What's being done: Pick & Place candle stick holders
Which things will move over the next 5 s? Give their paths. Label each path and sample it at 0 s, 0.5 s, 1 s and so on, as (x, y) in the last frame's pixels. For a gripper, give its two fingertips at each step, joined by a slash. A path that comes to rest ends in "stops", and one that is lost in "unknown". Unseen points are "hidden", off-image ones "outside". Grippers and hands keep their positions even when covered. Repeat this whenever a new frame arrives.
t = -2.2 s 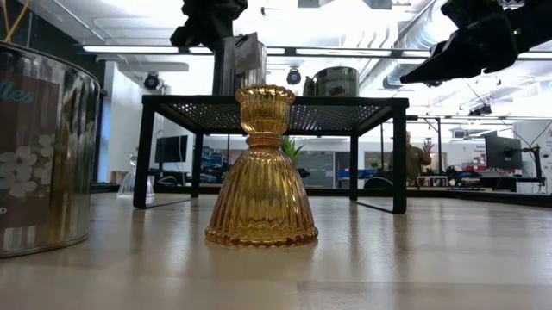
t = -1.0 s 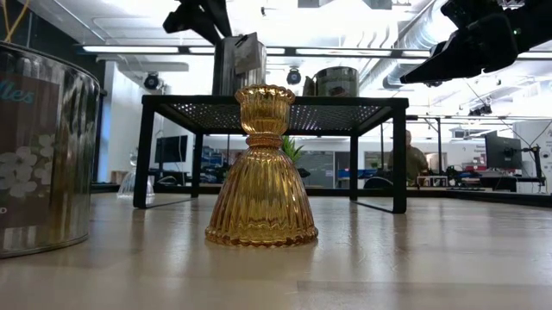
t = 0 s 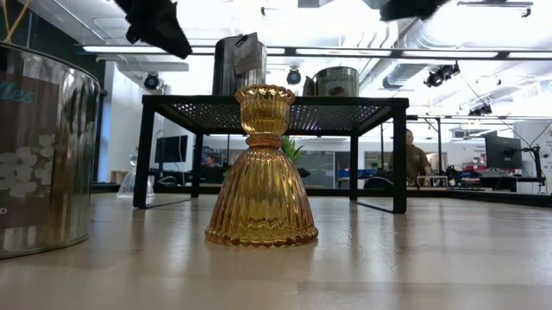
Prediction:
silver candle tin with tag: (240, 69) (240, 69) (240, 69) (240, 69) (240, 69) (238, 69) (241, 68) (255, 67) (268, 69) (274, 78) (278, 79)
robot's left gripper: (186, 55)/(191, 51) (160, 56)/(162, 50) (143, 55)/(143, 47) (140, 65)/(140, 58) stops
robot's right gripper: (378, 18)/(377, 24) (316, 11)/(316, 19) (267, 27)/(269, 36) (256, 56)/(260, 65) (252, 53)/(256, 63) (254, 67)/(258, 75) (255, 66)/(257, 70) (256, 68)/(256, 68) (268, 65)/(268, 65) stops

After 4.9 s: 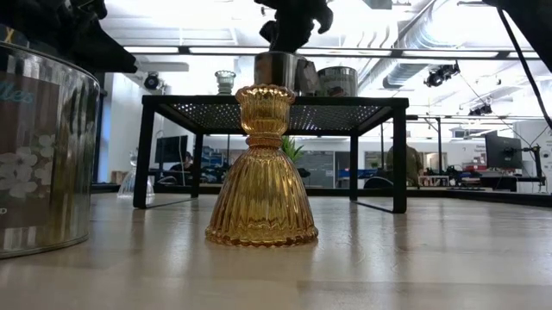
silver candle tin with tag: (278, 78) (279, 83) (283, 89) (285, 89) stops
robot's right gripper: (268, 67)/(268, 67) (265, 65)/(265, 65) (267, 69)/(267, 69) (276, 71)/(276, 71) (274, 72)/(274, 72) (275, 74)/(273, 73) (272, 73)/(265, 70) (279, 51)/(273, 49) (305, 37)/(302, 36) (332, 48)/(330, 50) (348, 47)/(346, 51)

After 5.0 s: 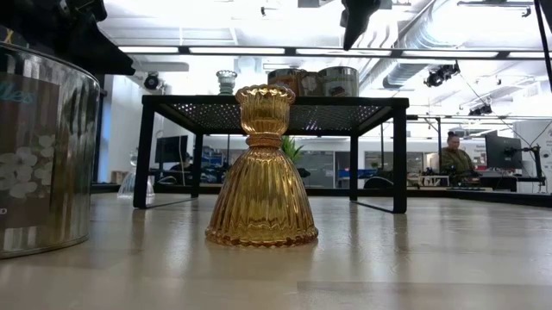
robot's left gripper: (135, 69)/(134, 61) (136, 71)/(135, 63) (142, 84)/(147, 80) (140, 104)/(148, 103) (128, 139)/(136, 137) (128, 147)/(137, 145) (128, 156)/(136, 155) (129, 158)/(137, 157) (132, 159)/(134, 159) (133, 158)/(134, 157) (131, 152)/(133, 151)
robot's right gripper: (348, 47)/(346, 51) (357, 45)/(356, 49) (366, 82)/(368, 83) (376, 104)/(379, 103) (384, 105)/(386, 104) stops

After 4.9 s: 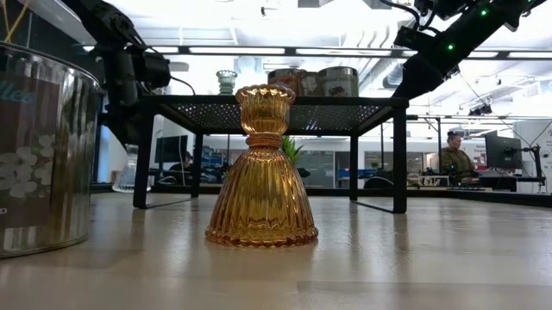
clear glass candlestick holder: (132, 170) (134, 167) (139, 141) (141, 95) (157, 83) (168, 74) (175, 74) (182, 85) (186, 82) (190, 80) (195, 82)
robot's left gripper: (132, 152)/(133, 151) (133, 150)/(134, 150) (133, 125)/(134, 124) (133, 80)/(135, 79) (153, 68)/(154, 67) (169, 59)/(169, 58) (174, 61)/(175, 60) (181, 75)/(182, 73) (186, 64)/(187, 62) (188, 70)/(189, 68) (193, 69)/(194, 67)

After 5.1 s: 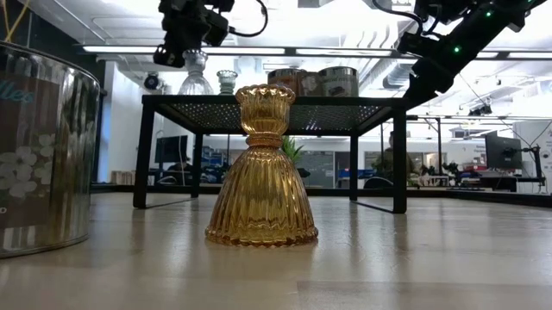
clear glass candlestick holder: (196, 82) (199, 83) (201, 84) (204, 84) (208, 84) stops
robot's left gripper: (194, 69)/(195, 67) (198, 70)/(199, 69) (196, 72)/(199, 68) (203, 72)/(206, 67) (207, 72)/(210, 67) (214, 59)/(218, 54) (216, 48)/(223, 35) (192, 38)/(198, 29) (172, 53)/(177, 45) (146, 71)/(149, 62) (123, 79)/(126, 67)
robot's right gripper: (394, 116)/(395, 115) (394, 116)/(395, 115) (395, 117)/(396, 116) (396, 118)/(397, 117) (396, 118)/(397, 117) (396, 118)/(397, 117) (400, 121)/(400, 120) (402, 122)/(403, 121) (417, 131)/(416, 131) (426, 120)/(426, 121) (431, 122)/(431, 124)

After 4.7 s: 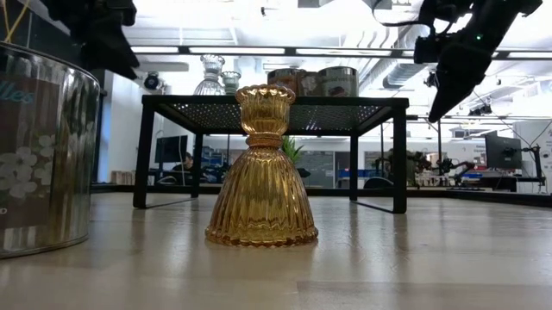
robot's left gripper: (137, 75)/(139, 64) (119, 81)/(121, 69) (94, 85)/(99, 70) (81, 73)/(88, 54) (26, 91)/(35, 75) outside outside outside outside outside outside
robot's right gripper: (430, 122)/(431, 123) (433, 122)/(433, 124) (439, 120)/(438, 123) (439, 119)/(437, 121) (440, 118)/(437, 120) stops

